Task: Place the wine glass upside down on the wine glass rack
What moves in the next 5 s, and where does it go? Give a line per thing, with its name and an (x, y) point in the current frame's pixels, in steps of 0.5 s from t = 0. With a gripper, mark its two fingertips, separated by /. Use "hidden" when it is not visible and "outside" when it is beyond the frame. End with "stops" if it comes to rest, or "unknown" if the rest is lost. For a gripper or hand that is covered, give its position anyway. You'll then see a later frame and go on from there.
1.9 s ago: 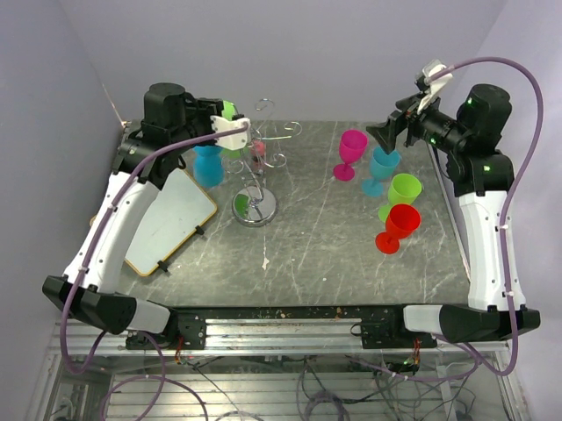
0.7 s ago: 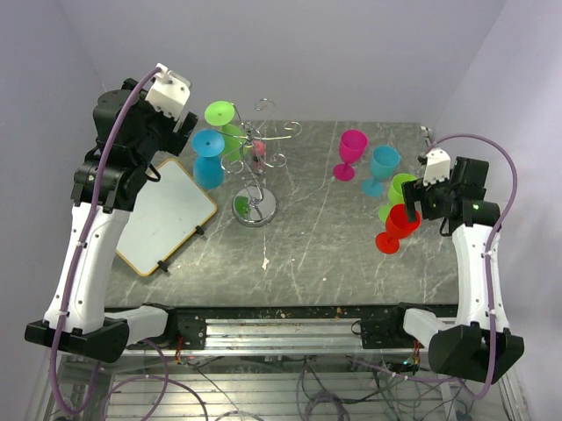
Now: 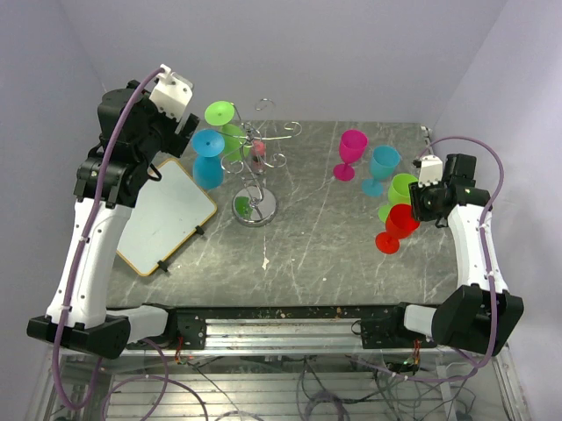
red wine glass: (398, 227) (398, 227) (393, 230) (379, 187) (364, 143) (350, 99) (331, 94) (328, 93) (326, 95) (325, 98) (315, 92)
robot's left gripper: (144, 108)/(180, 128) (146, 109)/(182, 129) (146, 111)/(182, 129) (148, 108)/(185, 124) (166, 98)/(203, 113) (216, 78)/(247, 95) (251, 86)/(274, 92) (272, 91)/(285, 92) (284, 99)/(289, 100) (288, 99)/(288, 99) (281, 95)/(281, 95)
robot's right gripper: (412, 215)/(420, 214) (412, 216)/(417, 215) (409, 217)/(410, 216) (401, 185)/(402, 184) (409, 125)/(410, 125) (379, 84)/(380, 84) (356, 81)/(357, 80) (353, 80)/(354, 80) (352, 81)/(353, 80) (352, 83)/(353, 82) (348, 94)/(360, 81)

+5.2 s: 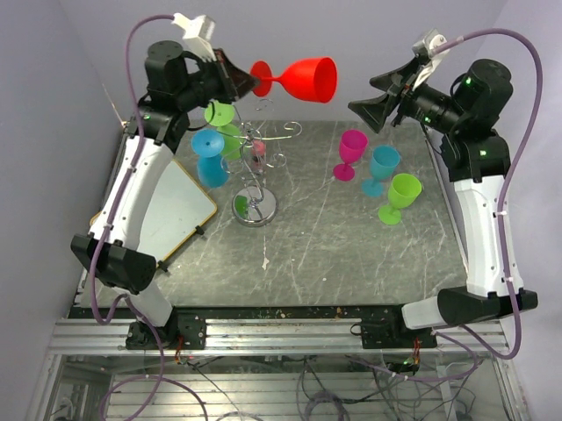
red wine glass: (299, 79) (262, 56) (247, 51) (240, 53) (256, 76) (256, 96) (253, 105) (255, 113) (255, 120) (256, 126) (257, 132)
robot's left gripper: (259, 82)/(259, 82) (206, 44)/(206, 44) (178, 31)/(178, 31) (215, 35)/(215, 35) (243, 56)/(243, 56) (243, 69)/(243, 69) (244, 80)/(244, 80) (248, 87)/(248, 87) (252, 93)/(252, 93) (255, 102)/(255, 102) (257, 104)/(257, 104)
robot's right gripper: (349, 103)/(369, 81) (355, 112)/(378, 88) (359, 116)/(383, 93) (364, 117)/(386, 96) (364, 121)/(386, 100) (365, 123)/(387, 101) (368, 124)/(390, 102) (370, 125)/(392, 103) stops

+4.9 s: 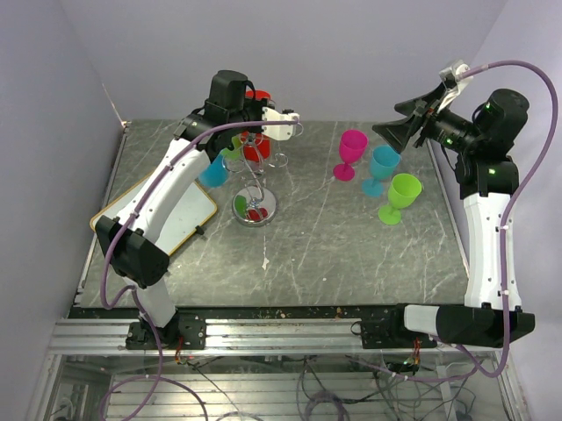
red wine glass: (256, 132) (259, 132) (268, 126) (270, 122) (272, 119) (272, 120) (269, 121) (266, 123) (264, 127) (260, 131) (258, 133)
robot's left gripper: (257, 104)/(257, 104) (260, 104)/(260, 104) (262, 96)/(262, 96) (267, 94)/(267, 94) (264, 91)/(264, 91) (265, 92)/(265, 92) (263, 90)/(263, 90) (262, 93)/(262, 93) (257, 97)/(257, 97) (255, 101)/(255, 101) (254, 101)/(255, 105)
robot's right gripper: (374, 125)/(394, 106) (378, 125)/(397, 108) (382, 124)/(400, 108) (384, 124)/(402, 108) (384, 125)/(402, 109) (385, 125)/(403, 110) stops

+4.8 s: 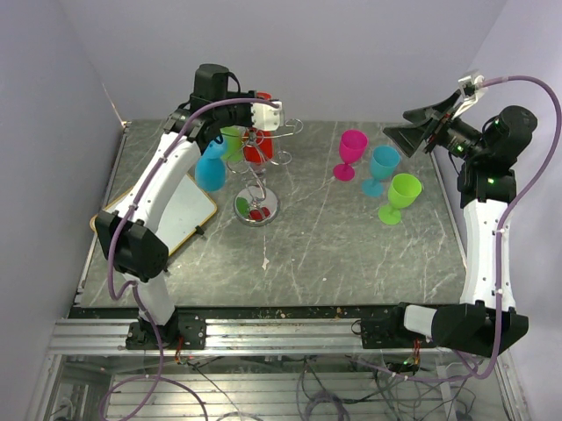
green wine glass: (400, 196) (400, 196) (400, 196) (400, 196) (400, 196) (400, 196) (400, 196) (400, 196) (400, 200) (399, 193) (390, 156)
robot's left gripper: (255, 101)/(255, 103) (253, 101)/(253, 105) (248, 101)/(249, 107) (241, 100)/(242, 108) (208, 68)/(226, 99) (157, 93)/(194, 117) (142, 125)/(181, 144) (149, 132)/(185, 150) (149, 132)/(184, 149) (144, 130)/(182, 148) (159, 119)/(195, 138)
robot's right gripper: (386, 128)/(404, 113) (386, 127)/(405, 113) (386, 128)/(404, 114) (390, 127)/(410, 112) (405, 129)/(435, 114) (414, 158)/(449, 148) (414, 171)/(445, 165) (414, 187)/(426, 185) (415, 191)/(420, 190) (416, 182)/(417, 182) (406, 147)/(407, 146)

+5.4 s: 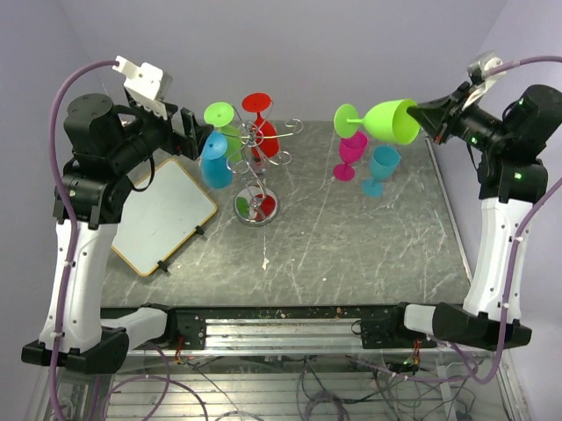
green wine glass: (381, 122) (359, 108) (335, 100) (317, 97) (316, 99) (307, 105) (291, 128) (272, 160) (266, 182) (260, 186) (256, 183)
robot's left gripper: (178, 108)/(211, 125) (195, 79)/(226, 91) (231, 88)/(254, 96) (256, 102)/(276, 106) (272, 109)/(278, 110) (273, 109)/(273, 109) (237, 95)/(237, 95) (235, 123)/(235, 123) (245, 145)/(245, 145) (249, 157)/(249, 157) (245, 150)/(245, 150)
robot's right gripper: (408, 108)/(409, 107) (385, 74)/(386, 74) (356, 79)/(357, 78) (343, 81)/(344, 81) (342, 82)/(342, 82) (336, 92)/(343, 81) (342, 112)/(357, 87) (369, 118)/(389, 92) (379, 118)/(399, 96) stops

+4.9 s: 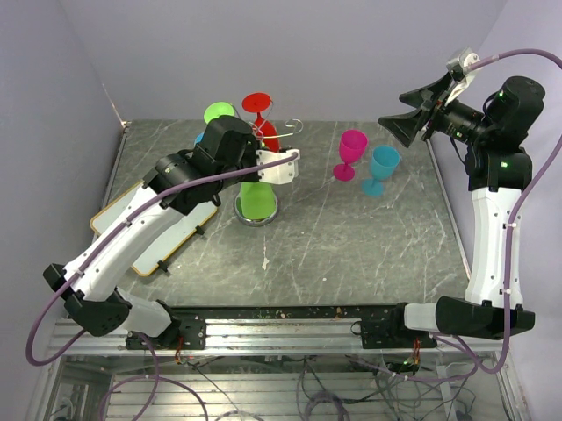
green wine glass: (256, 186) (253, 175) (249, 174) (243, 179) (238, 186) (237, 191) (239, 194) (244, 196) (245, 195) (244, 190) (240, 182)
robot's left gripper: (246, 153)/(246, 153) (242, 144)/(242, 144) (237, 141)/(237, 141) (233, 147)/(233, 147) (230, 153)/(230, 153) (229, 157)/(229, 157) (234, 160)/(234, 160) (239, 163)/(239, 163) (242, 163)/(242, 168) (242, 157)/(242, 173) (237, 149)/(237, 182)
robot's right gripper: (380, 118)/(399, 97) (379, 120)/(398, 99) (380, 120)/(399, 99) (381, 121)/(401, 99) (381, 121)/(402, 100) (382, 121)/(402, 100) (383, 122)/(406, 100) (384, 123)/(409, 101) (384, 125)/(409, 104) (386, 127)/(413, 108) (394, 143)/(423, 131)

